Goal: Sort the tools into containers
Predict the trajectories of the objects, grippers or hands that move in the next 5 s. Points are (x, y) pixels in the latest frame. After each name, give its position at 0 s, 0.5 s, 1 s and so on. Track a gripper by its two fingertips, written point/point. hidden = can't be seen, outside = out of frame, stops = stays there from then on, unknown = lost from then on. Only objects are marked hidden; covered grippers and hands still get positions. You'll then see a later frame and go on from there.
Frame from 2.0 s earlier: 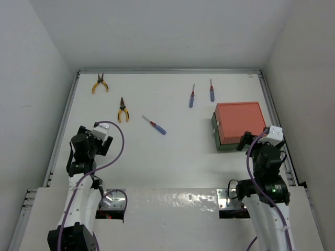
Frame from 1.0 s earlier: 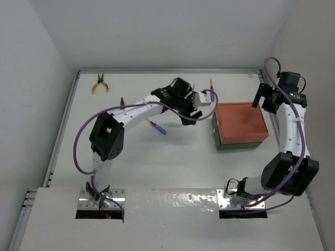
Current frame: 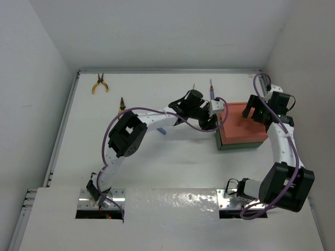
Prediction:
orange drawer: (241, 124) (241, 124) (241, 124) (242, 124) (242, 124) (238, 123) (222, 122) stops
robot's left gripper: (216, 120)/(218, 128) (220, 120)/(220, 127) (221, 121)/(221, 126) (221, 122)/(221, 125) (220, 121)/(221, 124) (214, 120)/(215, 123) (198, 120)/(199, 123) (192, 110)/(197, 123) (151, 75)/(164, 81) (86, 80)/(100, 80) (88, 90)/(100, 90)
robot's right gripper: (244, 112)/(261, 117) (244, 113)/(261, 118) (244, 113)/(261, 118) (245, 114)/(260, 119) (246, 110)/(250, 111) (242, 113)/(242, 113) (242, 112)/(242, 112) (242, 112)/(242, 112) (241, 112)/(242, 112) (240, 114)/(242, 114) (241, 116)/(242, 117)

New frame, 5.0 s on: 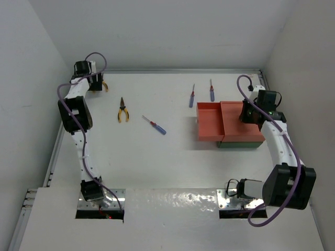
yellow-handled short pliers: (100, 84) (101, 83) (107, 80) (136, 61) (196, 110) (203, 116) (212, 115) (216, 121) (214, 125) stops
robot's left gripper: (88, 90)/(100, 90) (96, 89)/(97, 89) (98, 86)/(100, 86) (129, 62)/(131, 62) (184, 107)/(186, 109) (190, 112)/(191, 114) (201, 111)/(202, 113) (207, 113)/(209, 116) (215, 90)/(223, 100) (117, 95)/(128, 97) (116, 112)/(125, 114)

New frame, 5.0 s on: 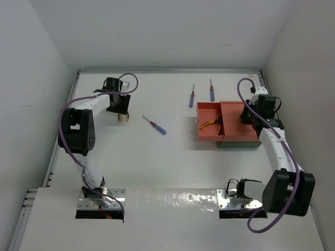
yellow-handled long-nose pliers: (123, 110) (123, 110) (123, 110) (178, 96) (202, 112) (203, 119) (205, 122) (206, 124) (206, 124) (206, 124) hidden
orange drawer: (219, 122) (219, 122) (219, 122) (219, 122) (219, 122) (219, 122) (219, 122) (219, 122) (219, 122) (220, 122) (233, 122)
robot's left gripper: (117, 112)/(126, 114) (115, 114)/(122, 116) (119, 114)/(121, 114) (166, 84)/(167, 85) (197, 115)/(198, 116) (197, 121)/(198, 123) (200, 120)/(203, 124) (206, 112)/(210, 118) (198, 111)/(201, 115) (181, 114)/(184, 117) (206, 116)/(209, 120)

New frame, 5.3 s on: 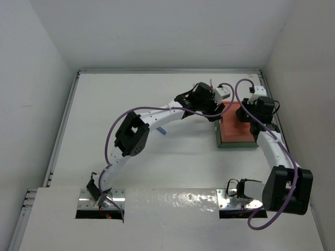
green drawer: (236, 130) (238, 130) (238, 130) (238, 130) (238, 130) (238, 129) (238, 129) (238, 129) (229, 129) (221, 129) (219, 129)
robot's left gripper: (216, 112)/(221, 119) (211, 111)/(215, 119) (211, 117)/(211, 131) (216, 119)/(217, 130) (219, 124)/(219, 132) (221, 126)/(221, 130) (219, 127)/(220, 132) (220, 128)/(220, 131) (209, 127)/(209, 130) (199, 128)/(199, 131) (196, 110)/(202, 121)
robot's right gripper: (236, 112)/(238, 112) (236, 110)/(238, 111) (234, 109)/(236, 109) (232, 108)/(234, 108) (232, 108)/(234, 108) (232, 107)/(234, 107) (232, 106)/(233, 106) (232, 106)/(233, 106) (233, 106)/(235, 106) stops

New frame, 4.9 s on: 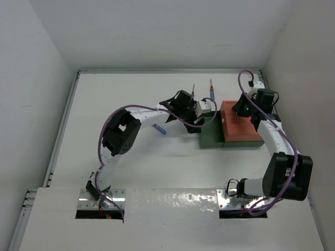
large blue-handled screwdriver: (156, 127) (156, 127) (155, 127) (154, 128) (178, 126) (209, 124) (211, 127) (207, 132) stops
robot's left gripper: (196, 120)/(200, 131) (151, 85)/(166, 87) (146, 118)/(163, 117) (153, 128)/(158, 128) (170, 107)/(173, 107) (217, 121)/(219, 122) (211, 126)/(213, 126) (216, 113)/(223, 115) (191, 74)/(202, 76) (180, 95)/(191, 99) (187, 94)/(198, 99)

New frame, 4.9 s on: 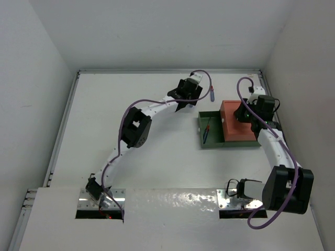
blue-handled screwdriver: (192, 97) hidden hidden (203, 91) (209, 123) (209, 123) (214, 127) (222, 138) stops
robot's left gripper: (183, 94)/(194, 98) (190, 101)/(194, 103) (187, 91)/(189, 92) (206, 118)/(208, 119) (205, 128)/(207, 129) (202, 132)/(204, 132) (206, 127)/(211, 128) (217, 108)/(221, 110) (153, 68)/(159, 67) (133, 83)/(139, 82) (128, 82)/(134, 81)
robot's right gripper: (235, 113)/(237, 113) (235, 111)/(237, 112) (235, 110)/(236, 111) (235, 110)/(237, 110) (235, 112)/(237, 112) (235, 113)/(237, 113) (236, 113)/(237, 113) (236, 110)/(239, 111) (218, 71)/(230, 70) (205, 97)/(216, 96) (205, 96)/(214, 94)

